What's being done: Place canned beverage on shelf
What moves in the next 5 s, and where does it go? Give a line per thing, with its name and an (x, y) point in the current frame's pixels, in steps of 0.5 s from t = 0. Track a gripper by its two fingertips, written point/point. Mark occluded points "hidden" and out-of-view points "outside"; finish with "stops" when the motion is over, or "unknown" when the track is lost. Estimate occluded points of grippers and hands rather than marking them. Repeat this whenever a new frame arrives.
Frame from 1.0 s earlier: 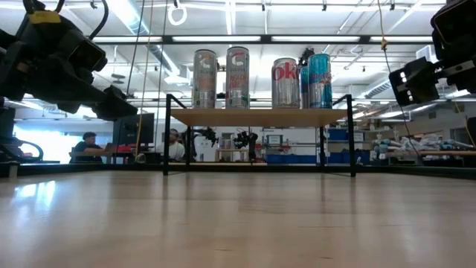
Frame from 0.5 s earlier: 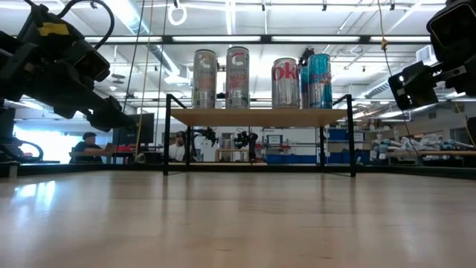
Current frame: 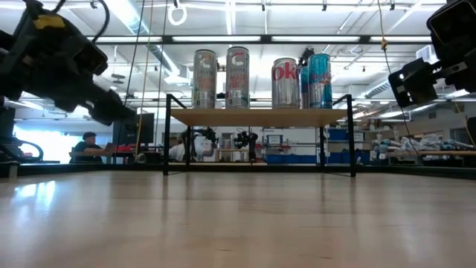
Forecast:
robot's left gripper: (132, 115)/(108, 98) (133, 66)/(106, 45) (127, 39)/(97, 15) (119, 23)/outside (117, 17)/outside (117, 17)/outside (119, 20)/outside (121, 23)/outside stops
robot's right gripper: (463, 65)/(404, 88) (462, 18)/(403, 49) (424, 8)/(382, 36) (410, 10)/(376, 35) outside/(378, 21) outside/(382, 13) stops

